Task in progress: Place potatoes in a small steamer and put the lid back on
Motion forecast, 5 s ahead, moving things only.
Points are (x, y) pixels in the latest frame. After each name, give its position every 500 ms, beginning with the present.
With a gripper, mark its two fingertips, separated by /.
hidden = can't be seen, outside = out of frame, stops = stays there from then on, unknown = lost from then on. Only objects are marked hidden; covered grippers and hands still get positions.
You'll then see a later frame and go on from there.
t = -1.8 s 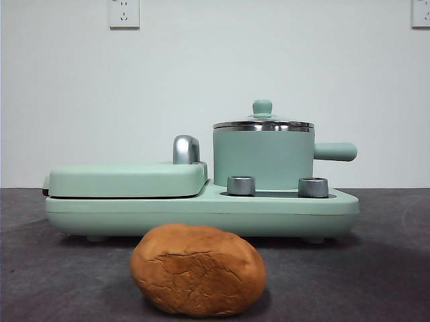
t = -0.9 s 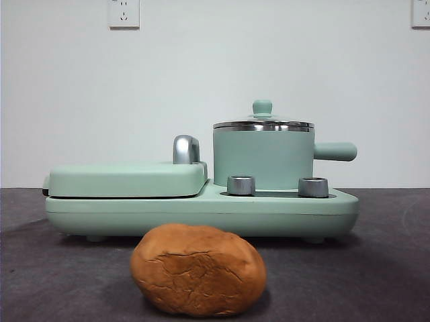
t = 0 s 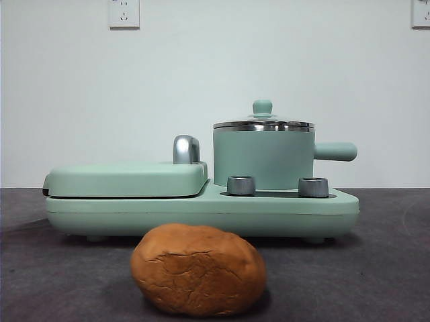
left gripper: outside (22, 8)/(43, 0) (90, 27)/(115, 13) (187, 41)/(211, 30) (239, 64)/(264, 55) (246, 89)/(272, 81) (251, 107)/(278, 101) (251, 111)/(278, 105) (252, 114)/(279, 110) (260, 114)/(277, 111) (264, 111)/(274, 108)
right gripper: outside (394, 14)/(417, 14) (390, 14)/(413, 14) (388, 14)/(412, 14) (383, 13)/(406, 13) (378, 11)/(401, 12) stops

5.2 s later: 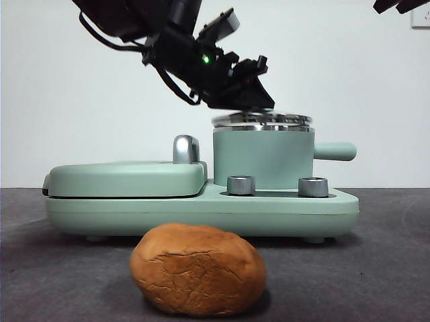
glass lid with green knob: (261, 113) (242, 40) hidden hidden hidden hidden hidden hidden hidden hidden hidden
brown potato: (198, 270) (198, 270) (198, 270) (198, 270) (198, 270) (218, 217) (308, 73) (323, 19) (279, 92) (263, 134) hidden
left gripper: (263, 109)/(273, 106) (244, 31)/(255, 26) outside outside outside outside outside outside outside outside outside
right gripper: (376, 11)/(399, 12) (375, 13)/(398, 14) (314, 11)/(335, 24) (242, 97)/(260, 106) (196, 256)/(220, 247) (221, 230)/(242, 220) (301, 83)/(329, 75) (311, 24)/(336, 23) (270, 97)/(295, 90) (256, 139)/(277, 136) (258, 124)/(286, 124)

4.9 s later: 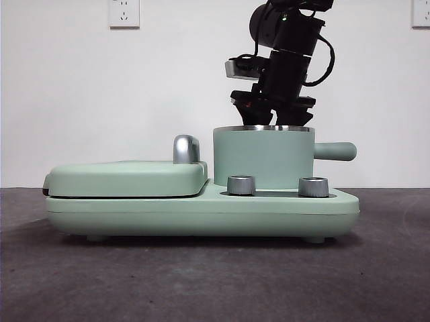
glass lid with green knob: hidden hidden hidden (213, 14) (242, 67) (258, 102) (265, 113) (265, 116) stops
left gripper: outside outside outside outside (243, 58)/(254, 53) (259, 95)/(270, 91) (265, 109)/(277, 106) (266, 112)/(277, 108) (265, 113)/(276, 110) (261, 114)/(277, 112) (252, 100)/(279, 94)
right gripper: (254, 152)/(282, 150) (271, 18)/(300, 24) outside outside outside outside outside outside outside outside outside

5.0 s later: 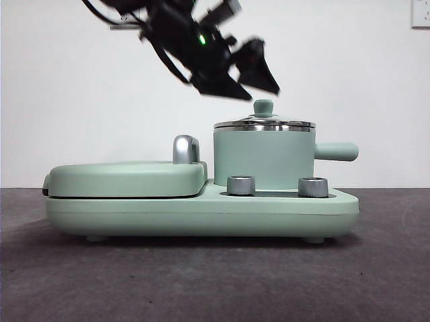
left gripper: (251, 99)/(279, 93) outside (20, 6)/(38, 0) (11, 10)/(15, 3) (11, 8)/(15, 1) outside outside outside outside outside outside

